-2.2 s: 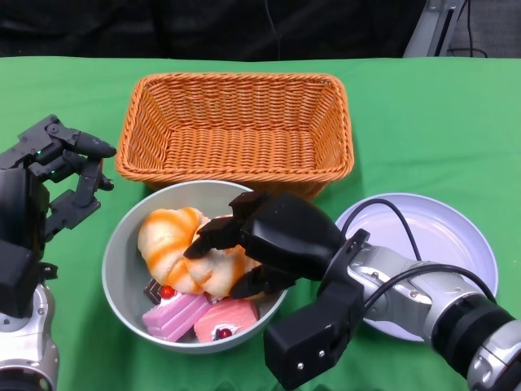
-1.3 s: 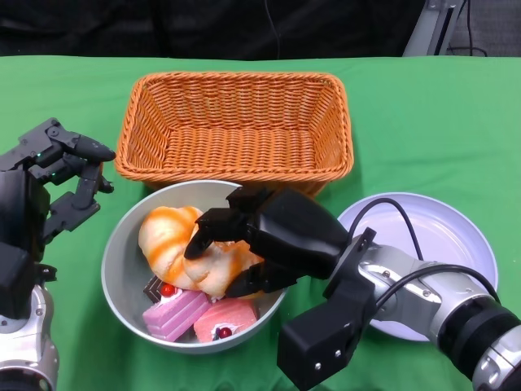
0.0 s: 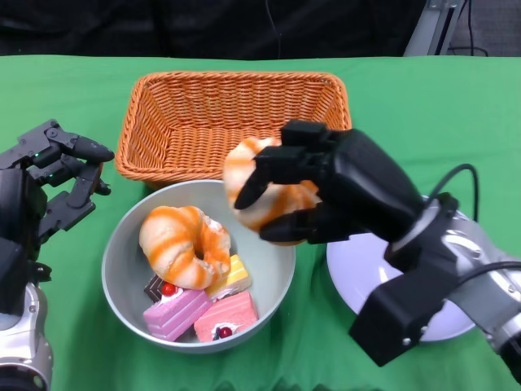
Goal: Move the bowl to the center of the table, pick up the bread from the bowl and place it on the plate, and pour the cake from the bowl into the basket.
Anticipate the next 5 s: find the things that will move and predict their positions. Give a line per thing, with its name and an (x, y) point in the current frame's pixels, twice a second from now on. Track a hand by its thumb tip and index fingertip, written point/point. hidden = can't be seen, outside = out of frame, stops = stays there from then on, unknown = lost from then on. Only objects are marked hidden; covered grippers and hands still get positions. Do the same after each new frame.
orange-striped croissant bread: (273, 190) (337, 194) (388, 212) (416, 250) (405, 262) (393, 261) stops
right robot hand: (260, 234)/(236, 207) (322, 234)/(303, 209) (370, 245)/(353, 218) (398, 279)/(381, 248) (395, 285)/(369, 253) (395, 267)/(365, 234) (385, 286)/(350, 239) (356, 284)/(318, 216) (313, 276)/(276, 200) (271, 266)/(231, 195) (248, 275)/(208, 206)

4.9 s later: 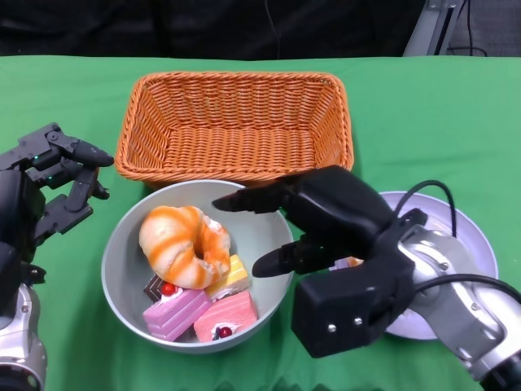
orange-striped croissant bread: (185, 247) (185, 247) (185, 247) (185, 245) (187, 240) (187, 237) (182, 243) (179, 248) stops
large pale grey bowl: (198, 266) (198, 266) (198, 266) (199, 265) (201, 259) (202, 256) (200, 259) (199, 261) (198, 264) stops
purple-pink cake with cherry: (176, 313) (176, 313) (176, 313) (176, 310) (179, 302) (180, 298) (179, 304) (180, 309) (180, 312) stops
yellow striped cake: (227, 278) (227, 278) (227, 278) (228, 276) (230, 269) (230, 265) hidden hidden hidden hidden hidden
brown chocolate cake: (169, 281) (169, 281) (169, 281) (170, 279) (172, 273) (173, 270) (172, 275) (171, 279) stops
left robot hand: (108, 196)/(114, 161) (101, 192)/(106, 157) (90, 187)/(93, 150) (82, 183)/(83, 145) (83, 182)/(85, 145) (81, 186)/(84, 148) stops
right robot hand: (252, 271)/(212, 204) (232, 290)/(192, 213) (215, 297)/(180, 212) (209, 291)/(177, 206) (208, 286)/(174, 203) (203, 284)/(171, 199) (197, 295)/(166, 208) (195, 297)/(163, 216) (194, 297)/(161, 224) (196, 292)/(163, 230) (202, 280)/(172, 234)

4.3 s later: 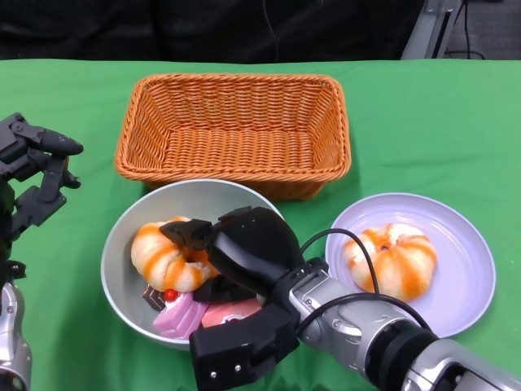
orange-striped croissant bread: (175, 255) (177, 253) (179, 251) (182, 248) (176, 237) (179, 214) (206, 186) (244, 169) (283, 176) (321, 183) (362, 193)
left robot hand: (79, 185)/(83, 149) (79, 187)/(83, 150) (78, 188)/(83, 152) (78, 190)/(83, 153) (78, 191)/(83, 155) (78, 191)/(82, 156) (76, 192)/(81, 156) (76, 193)/(82, 156) (77, 196)/(83, 159) (77, 198)/(84, 161) (76, 201)/(83, 163)
right robot hand: (194, 296)/(160, 229) (199, 285)/(169, 232) (205, 273)/(178, 236) (211, 261)/(187, 239) (207, 246)/(181, 226) (216, 228)/(187, 206) (247, 206)/(217, 185) (288, 195)/(258, 175) (326, 200)/(296, 179) (364, 205)/(334, 184) (404, 217)/(376, 194)

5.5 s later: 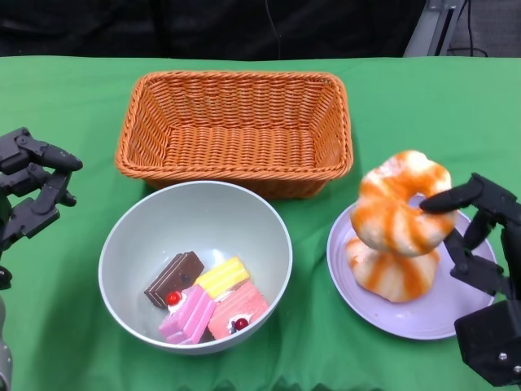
orange-striped croissant bread: (404, 204) (405, 238) (406, 237) (408, 237) (408, 234) stops
left robot hand: (75, 203)/(82, 165) (77, 204)/(85, 166) (79, 205)/(87, 168) (81, 207)/(89, 170) (85, 209)/(95, 172) (95, 212)/(107, 177) (124, 219)/(136, 186) (140, 234)/(151, 178) (126, 275)/(155, 203) (105, 332)/(161, 257) (115, 347)/(168, 293)
right robot hand: (445, 231)/(420, 206) (447, 266)/(418, 242) (435, 272)/(417, 221) (423, 279)/(416, 200) (412, 258)/(412, 182) (411, 225)/(407, 185) (409, 211)/(401, 195) (408, 211)/(401, 195) (410, 213)/(406, 192) (412, 214)/(411, 191) (408, 218)/(409, 193)

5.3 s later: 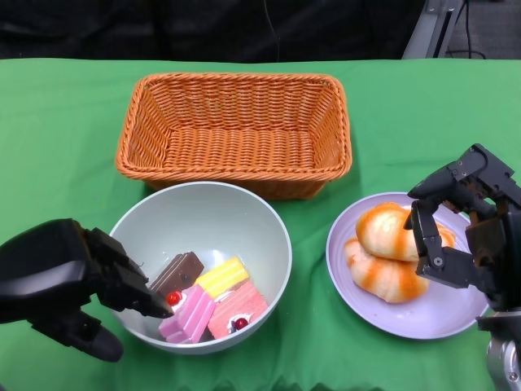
large pale grey bowl: (195, 268) (195, 268) (195, 268) (195, 268) (195, 268) (195, 268) (195, 268) (195, 266) (198, 263) (201, 258) (204, 252)
purple-pink cake with cherry: (187, 314) (187, 314) (190, 315) (188, 315) (187, 314) (187, 314) (188, 314) (190, 313) (200, 306) (203, 303) (208, 295)
salmon-pink cake with cherry: (238, 311) (238, 311) (238, 311) (238, 311) (238, 311) (238, 311) (238, 310) (239, 307) (245, 300) (247, 295) (253, 285)
yellow striped cake: (222, 279) (222, 279) (222, 279) (222, 279) (222, 279) (222, 279) (222, 278) (222, 276) (227, 269) (227, 265) (229, 258)
brown chocolate cake: (173, 280) (173, 280) (173, 280) (173, 280) (173, 280) (173, 280) (175, 279) (179, 276) (185, 269) stops
left robot hand: (121, 356)/(173, 314) (127, 355)/(177, 319) (132, 358)/(179, 326) (123, 348)/(164, 320) (117, 345)/(153, 321) (112, 352)/(147, 329) (120, 354)/(161, 324) (131, 361)/(172, 324) (137, 365)/(182, 314) (143, 352)/(185, 318) (159, 340)/(191, 318)
right robot hand: (406, 220)/(407, 195) (405, 224)/(407, 195) (403, 231)/(406, 198) (402, 232)/(404, 200) (402, 232)/(403, 200) (401, 228)/(404, 196) (401, 227)/(406, 194) (403, 222)/(411, 190) stops

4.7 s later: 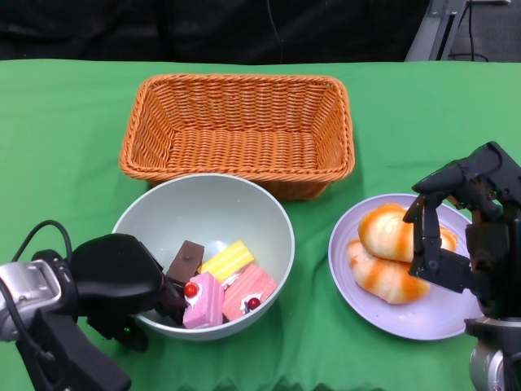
large pale grey bowl: (202, 257) (204, 250) (205, 249) (203, 247) (205, 215) (207, 184) (214, 138) (235, 116) (267, 90) (290, 60) (295, 49)
purple-pink cake with cherry: (204, 301) (211, 292) (215, 292) (209, 286) (213, 255) (217, 224) (227, 176) (246, 147) (274, 111) hidden hidden
salmon-pink cake with cherry: (248, 292) (255, 282) (256, 279) (252, 278) (258, 245) (265, 212) (275, 159) (297, 129) hidden hidden hidden
yellow striped cake: (227, 264) (230, 255) (229, 254) (227, 254) (234, 222) (241, 191) (250, 145) (269, 124) (297, 99) hidden hidden
brown chocolate cake: (183, 269) (187, 265) (188, 265) (183, 262) (187, 235) (191, 208) (199, 166) (221, 141) hidden hidden hidden
left robot hand: (146, 347)/(186, 319) (165, 338)/(192, 318) (170, 337)/(185, 319) (162, 329)/(175, 310) (169, 302)/(179, 279) (175, 275)/(183, 249) (191, 231)/(196, 198) (216, 202)/(221, 158) (254, 169)/(253, 114) (288, 127)/(270, 60) (292, 86)/(253, 23)
right robot hand: (404, 220)/(412, 188) (401, 221)/(410, 190) (401, 222)/(410, 191) (400, 224)/(409, 192) (396, 226)/(403, 195) (392, 229)/(396, 199) (359, 261)/(359, 233) (332, 288)/(328, 272) (325, 292)/(320, 279) (321, 294)/(316, 281) (319, 299)/(314, 286)

